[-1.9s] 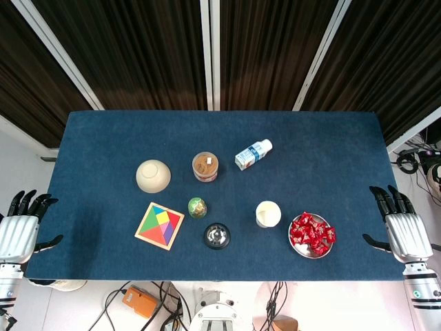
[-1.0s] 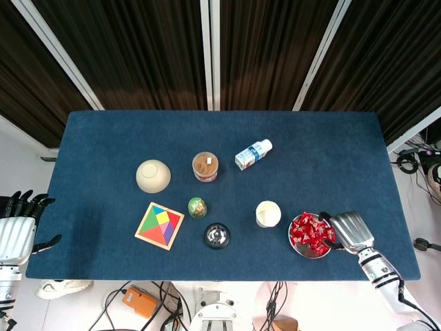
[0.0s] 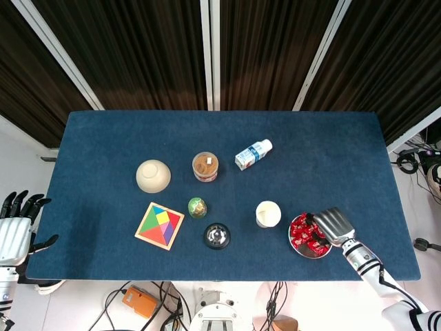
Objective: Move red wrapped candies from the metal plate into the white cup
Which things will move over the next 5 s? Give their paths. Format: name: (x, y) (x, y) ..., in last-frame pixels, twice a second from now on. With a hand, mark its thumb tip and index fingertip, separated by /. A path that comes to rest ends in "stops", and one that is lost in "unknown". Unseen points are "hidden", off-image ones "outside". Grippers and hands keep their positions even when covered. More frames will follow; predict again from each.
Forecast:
red wrapped candy: (310, 228) (303, 217) (274, 213) (265, 217) stops
red wrapped candy: (303, 230) (304, 229) (304, 229) (304, 229) (304, 229) (304, 229) (304, 230) (307, 225) (287, 218) (270, 214) (267, 215)
right robot hand: (313, 234)/(307, 221) (307, 219)/(302, 209) (278, 215)/(272, 206) (270, 214)/(263, 203) (292, 224)/(284, 209) (308, 234)/(300, 216) (306, 237)/(300, 222) (306, 230)/(302, 221) (286, 222)/(281, 214) (271, 219)/(263, 206) (274, 220)/(263, 199)

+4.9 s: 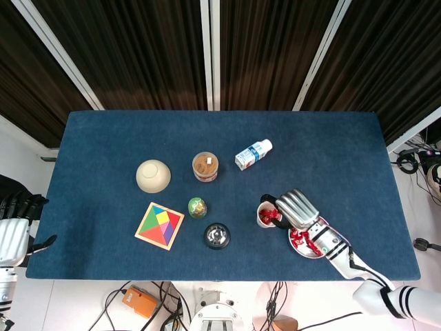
red wrapped candy: (309, 236) (309, 236) (310, 235) (310, 234) (310, 232) (292, 216) (272, 211) (267, 213) stops
red wrapped candy: (297, 241) (297, 241) (297, 241) (297, 241) (297, 241) (297, 241) (297, 241) (297, 241) (297, 241) (298, 240) (296, 230)
right robot hand: (273, 220)/(262, 201) (279, 219)/(268, 193) (305, 237)/(295, 215) (313, 245)/(305, 225) (311, 239)/(305, 224) (294, 222)/(288, 209) (276, 217)/(268, 204) (278, 219)/(267, 199) (294, 236)/(282, 216) (304, 246)/(293, 230) (298, 234)/(291, 223)

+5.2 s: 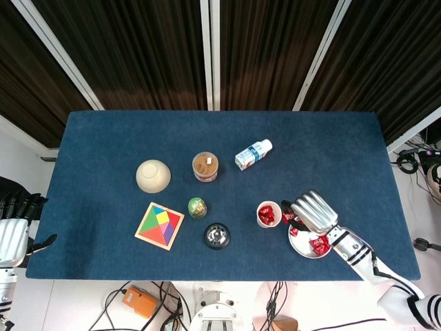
red wrapped candy: (288, 216) (274, 208) (270, 214) stops
red wrapped candy: (295, 230) (295, 230) (295, 230) (295, 230) (295, 231) (296, 232) (285, 216) (271, 211) (268, 214) stops
right robot hand: (290, 221)/(284, 210) (276, 213)/(269, 203) (291, 220)/(281, 201) (305, 233)/(296, 219) (302, 235)/(292, 221) (300, 235)/(291, 223) (288, 219)/(282, 207) (276, 214)/(269, 203) (287, 215)/(278, 198) (308, 225)/(298, 206) (309, 228)/(301, 210)

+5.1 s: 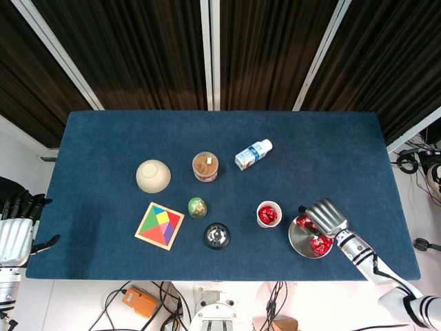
red wrapped candy: (304, 221) (302, 221) (294, 208) (269, 213) stops
red wrapped candy: hidden hidden (316, 223) (316, 223) hidden (316, 223) (314, 222) (312, 223) (301, 220) (278, 210) (270, 210)
right robot hand: (309, 228)/(300, 210) (305, 226)/(299, 212) (296, 212)/(291, 201) (273, 217)/(265, 205) (283, 219)/(271, 202) (317, 229)/(307, 210) (318, 228)/(308, 213) (317, 228)/(307, 213) (304, 224)/(297, 211) (278, 215)/(272, 204) (271, 216)/(264, 205)

